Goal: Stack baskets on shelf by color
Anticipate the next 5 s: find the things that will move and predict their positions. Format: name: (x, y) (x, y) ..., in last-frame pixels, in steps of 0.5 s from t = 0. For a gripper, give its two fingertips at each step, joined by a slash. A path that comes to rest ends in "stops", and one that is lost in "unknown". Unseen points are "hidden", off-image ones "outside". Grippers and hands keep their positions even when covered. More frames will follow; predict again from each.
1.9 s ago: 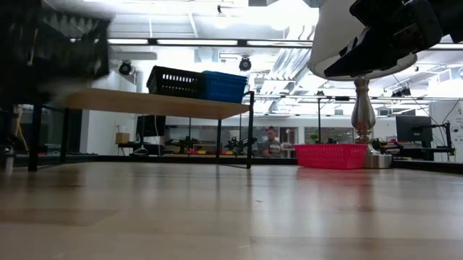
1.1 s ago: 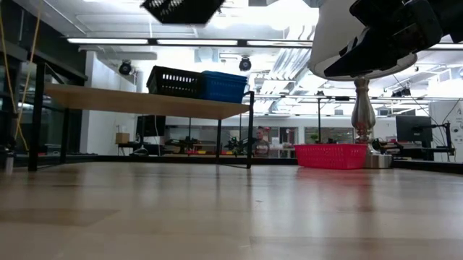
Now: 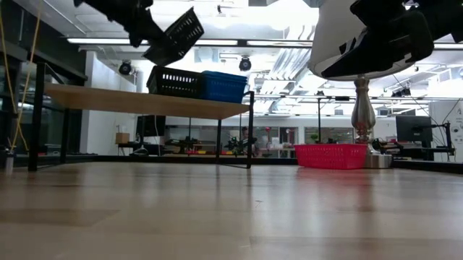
black plastic basket: (174, 39) (170, 49) (165, 56) (162, 60) (169, 72) (174, 80) stops
robot's left gripper: (166, 40)/(166, 40) (160, 48)/(160, 48) (154, 54)/(154, 54) (152, 56)/(152, 56) (152, 57)/(153, 55) (160, 38)/(161, 28) (181, 9)/outside outside outside outside outside
robot's right gripper: (322, 74)/(322, 74) (322, 74)/(322, 74) (322, 74)/(322, 74) (322, 74)/(322, 74) (322, 74)/(322, 74) (322, 74)/(322, 74) (316, 58)/(316, 58) (316, 58)/(316, 58) (313, 38)/(313, 38) (329, 110)/(334, 113) (329, 115)/(341, 121)

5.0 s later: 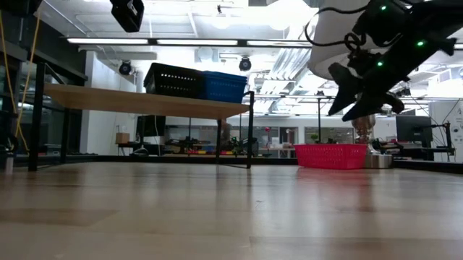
red plastic basket: (331, 156) (332, 156) (340, 156) (331, 157) (331, 157) (329, 152) (328, 151) (328, 156) (314, 131) (264, 86) (204, 43)
robot's right gripper: (329, 115)/(341, 121) (335, 139)/(337, 139) (331, 155)/(331, 155) (315, 135)/(315, 135) (296, 93)/(296, 93) (307, 139)/(310, 135) (310, 154)/(309, 146) (311, 159)/(310, 152) (303, 140)/(303, 140) (273, 53)/(273, 53) (185, 16)/(185, 16)

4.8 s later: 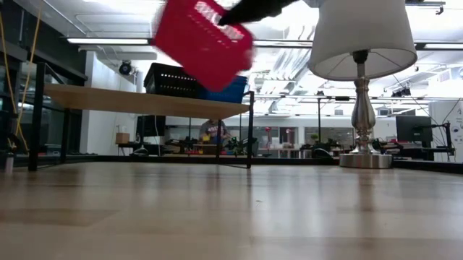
red plastic basket: (203, 41) (205, 45) (208, 48) (201, 41) (192, 30) (181, 20) (163, 12) (145, 3) (124, 0) (102, 0) hidden
robot's left gripper: outside outside outside (163, 12)/(182, 12) (163, 13)/(177, 14) (168, 14)/(168, 14) (163, 1)/(163, 1) outside outside (105, 4)/(105, 4) (107, 10)/(107, 10)
robot's right gripper: (220, 22)/(220, 22) (187, 27)/(187, 27) (220, 25)/(220, 25) (222, 17)/(222, 17) outside outside outside outside (307, 0)/outside (322, 27)/(329, 17) (324, 31)/(334, 23)

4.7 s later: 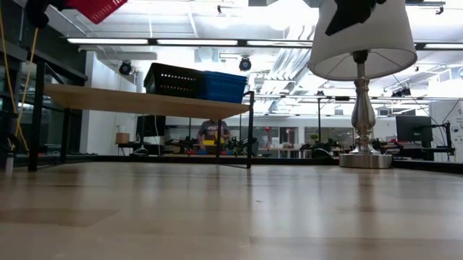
red plastic basket: (93, 0) hidden hidden hidden (134, 11) (125, 40) (116, 69) (114, 73) (120, 74) stops
robot's left gripper: (99, 6)/(99, 6) (116, 10)/(116, 10) outside outside (107, 30)/(107, 30) (88, 70)/(88, 70) (97, 72)/(98, 72) (94, 72)/(101, 71) (87, 64)/(102, 62) (150, 4)/outside outside
robot's right gripper: (327, 34)/(335, 24) (324, 31)/(334, 23) (321, 34)/(332, 25) (322, 36)/(332, 27) (322, 36)/(332, 28) (321, 36)/(332, 28) (320, 37)/(331, 30) (321, 38)/(332, 31) (320, 38)/(331, 31) (317, 38)/(326, 30) (323, 47)/(329, 39)

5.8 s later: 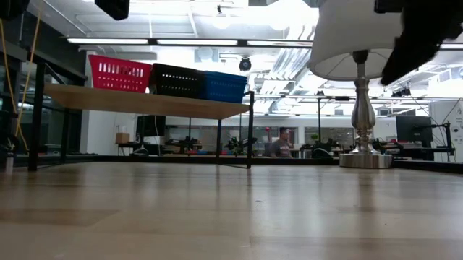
robot's right gripper: (380, 78)/(379, 85) outside outside outside outside outside outside outside (242, 9)/(242, 10) outside outside

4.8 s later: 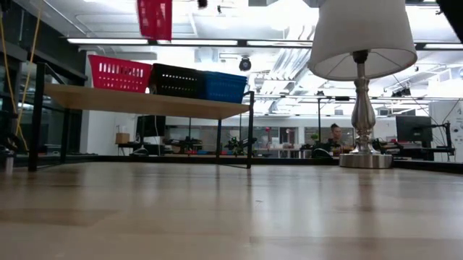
red plastic basket: (154, 6) (146, 27) (143, 30) (141, 31) (103, 39) (103, 39) (103, 39) (103, 39) (104, 41) (107, 46) (110, 51)
robot's left gripper: outside outside outside outside outside outside outside outside (131, 5)/outside (117, 30)/(127, 27) (116, 36)/(127, 33)
robot's right gripper: outside outside (138, 0)/(138, 0) outside/(140, 5) outside/(144, 12) outside (250, 41)/(251, 44) (306, 48)/(307, 54) (325, 72)/(323, 78) stops

